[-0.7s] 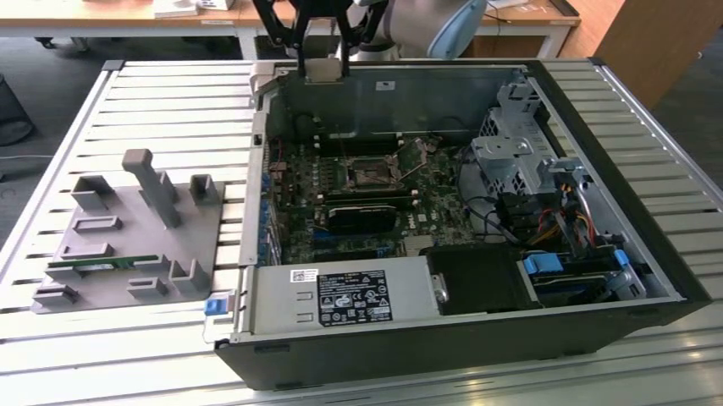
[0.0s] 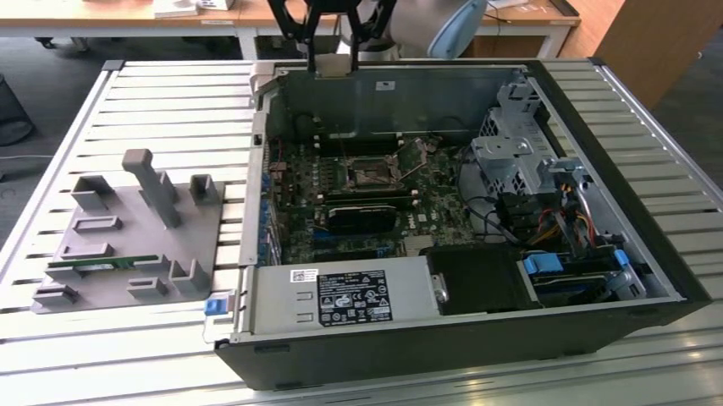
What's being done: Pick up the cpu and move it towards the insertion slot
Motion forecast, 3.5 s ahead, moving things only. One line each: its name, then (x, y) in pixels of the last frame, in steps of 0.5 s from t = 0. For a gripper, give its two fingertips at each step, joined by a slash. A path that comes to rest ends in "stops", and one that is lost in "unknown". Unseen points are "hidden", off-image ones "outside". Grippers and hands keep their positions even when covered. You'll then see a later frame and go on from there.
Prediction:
silver square CPU: (332, 65) (341, 63) (350, 62) (359, 60) (369, 59) (381, 59) (386, 59) (389, 60)
gripper: (352, 66)/(317, 67) (359, 63)/(324, 64) (369, 62)/(334, 63) (378, 62)/(343, 63) (389, 62)/(354, 62) (399, 61)/(365, 62) (405, 61)/(372, 62) (406, 61)/(372, 62)

